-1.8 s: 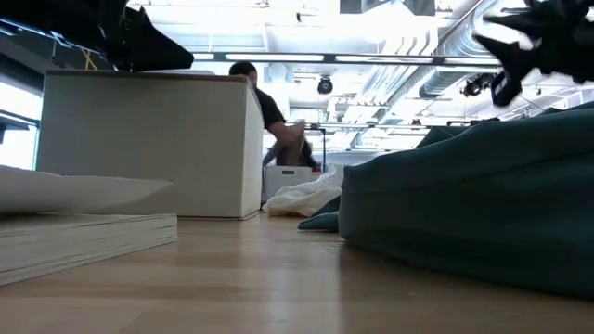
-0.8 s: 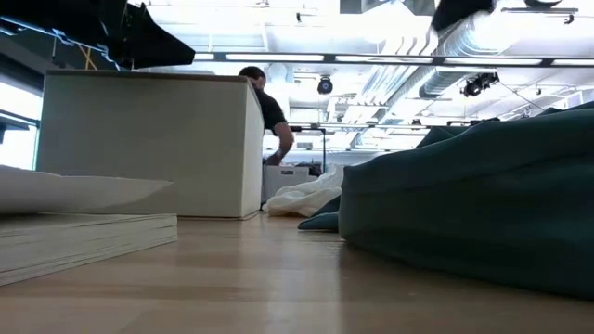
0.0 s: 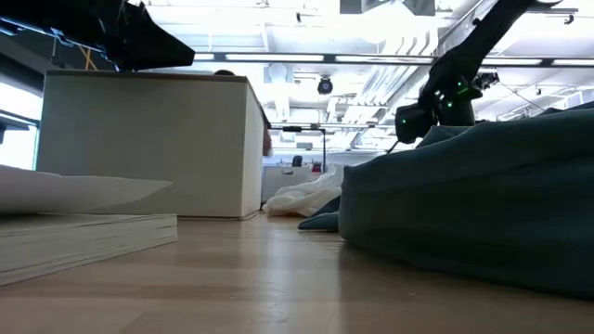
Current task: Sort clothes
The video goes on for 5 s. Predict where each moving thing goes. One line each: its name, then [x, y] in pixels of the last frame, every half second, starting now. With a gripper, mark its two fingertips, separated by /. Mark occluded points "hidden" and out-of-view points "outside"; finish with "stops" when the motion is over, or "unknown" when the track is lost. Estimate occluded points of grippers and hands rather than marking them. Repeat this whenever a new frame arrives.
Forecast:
dark blue garment: hidden [447, 126] [341, 4] [271, 39] [202, 74] [193, 73] [193, 72] [193, 72] [195, 77] hidden hidden
robot's left gripper: [194, 59]/[195, 54] [194, 56]/[196, 52] [197, 0]/outside outside outside outside outside [203, 9]/[203, 9] [195, 121]/[195, 121] [198, 173]/[198, 173] [209, 58]/[209, 58]
robot's right gripper: [473, 223]/[483, 219] [437, 131]/[439, 131] outside outside [183, 93]/[184, 95] [208, 54]/[214, 65] [294, 8]/[295, 23] [355, 34]/[353, 42] [361, 67]/[361, 71] [338, 42]/[339, 49] [338, 41]/[338, 48]

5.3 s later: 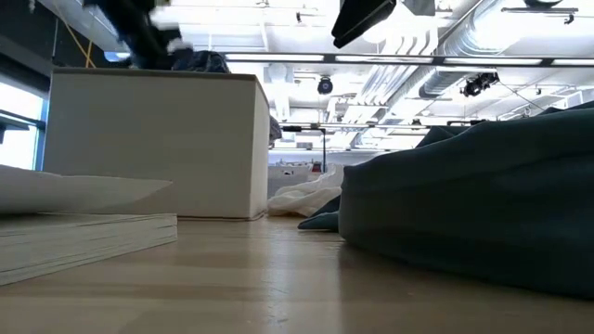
robot's left gripper: [180, 96]/[180, 96] [185, 152]/[185, 152] [210, 83]/[210, 83] [235, 129]/[235, 129] [232, 158]/[232, 158] [227, 71]/[228, 71] [237, 65]/[239, 65] [241, 141]/[241, 141] [225, 35]/[225, 35] [224, 33]/[224, 33] [228, 44]/[228, 44]
robot's right gripper: [338, 41]/[338, 49] [337, 41]/[337, 48] [333, 36]/[334, 44] [327, 30]/[328, 38] [329, 31]/[329, 39] [328, 31]/[330, 39] [329, 22]/[331, 27] [339, 24]/[340, 29] outside/[386, 1] [500, 86]/[488, 102] [495, 254]/[490, 250]

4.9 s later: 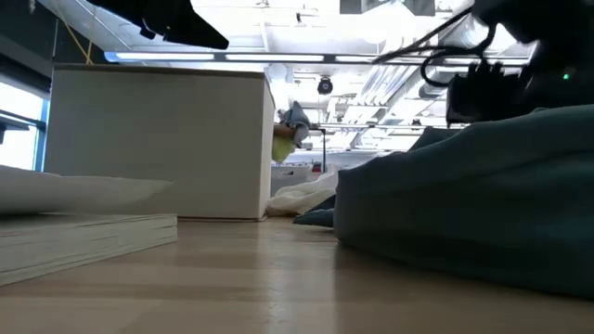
teal garment: [473, 204] [449, 199] [364, 113] [357, 132] [383, 138] [385, 136] [325, 117] [245, 98] [241, 99] [237, 100] [224, 122]
robot's left gripper: [228, 44]/[228, 44] outside outside outside outside [440, 5]/outside outside outside outside outside [182, 128]/[183, 128]
robot's right gripper: [507, 245]/[498, 242] [424, 164]/[424, 164] outside outside outside outside outside outside outside outside outside

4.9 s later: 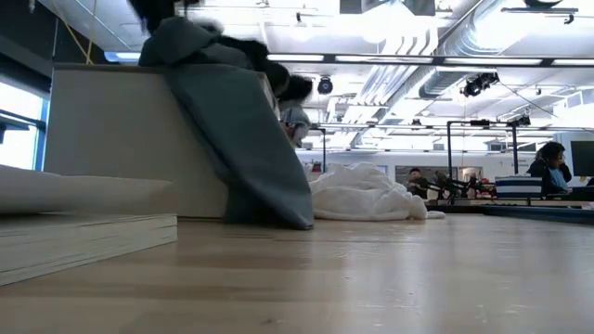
teal garment: [232, 117] [190, 141] [193, 128] [195, 135] [197, 141] [195, 138] [194, 136] [195, 136] [201, 129] [187, 68] [172, 74]
robot's left gripper: [199, 94]/[200, 94] [147, 167]/[147, 167] [168, 58]/[174, 59] [246, 84]/[249, 83] [226, 168]/[226, 168] [230, 74]/[230, 74] [180, 44]/[167, 40] [168, 108]/[130, 125] [206, 128]/[191, 141] [206, 13]/[206, 14] [194, 88]/[194, 88]

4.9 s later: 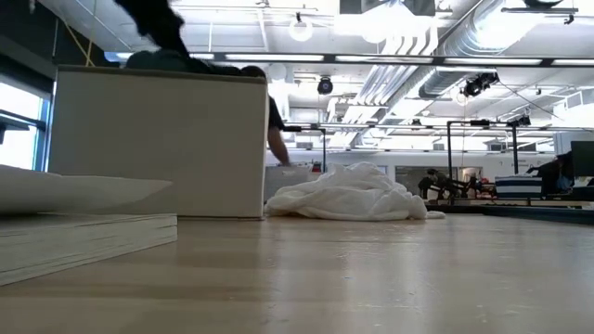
teal garment: [172, 74] hidden [204, 63] hidden hidden hidden hidden hidden hidden hidden hidden
robot's left gripper: [192, 60]/[192, 60] [191, 126]/[192, 127] [206, 33]/[214, 28] [179, 122]/[184, 124] [164, 61]/[168, 58] [232, 89]/[238, 88] [237, 155]/[239, 155] [216, 75]/[217, 75] [206, 164]/[207, 163] [214, 129]/[215, 129] [202, 70]/[202, 70]
robot's right gripper: outside outside outside outside outside outside outside outside outside outside [354, 54]/[359, 59]

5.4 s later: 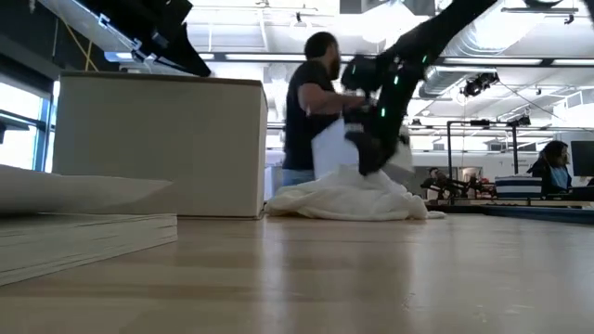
large white cloth: [349, 196] [368, 195] [386, 195] [405, 195] stops
light grey sock: hidden hidden hidden hidden hidden [275, 67] [206, 56] hidden hidden hidden hidden
robot's left gripper: [210, 73]/[210, 73] [213, 65]/[213, 65] [215, 58]/[215, 58] [218, 54]/[218, 54] [217, 51]/[217, 51] outside outside outside outside [222, 101]/[222, 101] [215, 167]/[215, 167]
robot's right gripper: [361, 177]/[368, 175] [434, 205]/[433, 202] [384, 107]/[390, 107] [335, 177]/[344, 178] [345, 211]/[345, 211] [280, 49]/[280, 49] [214, 45]/[214, 45] [233, 108]/[239, 113] [263, 22]/[268, 34] [334, 23]/[341, 23] [349, 9]/[355, 4]

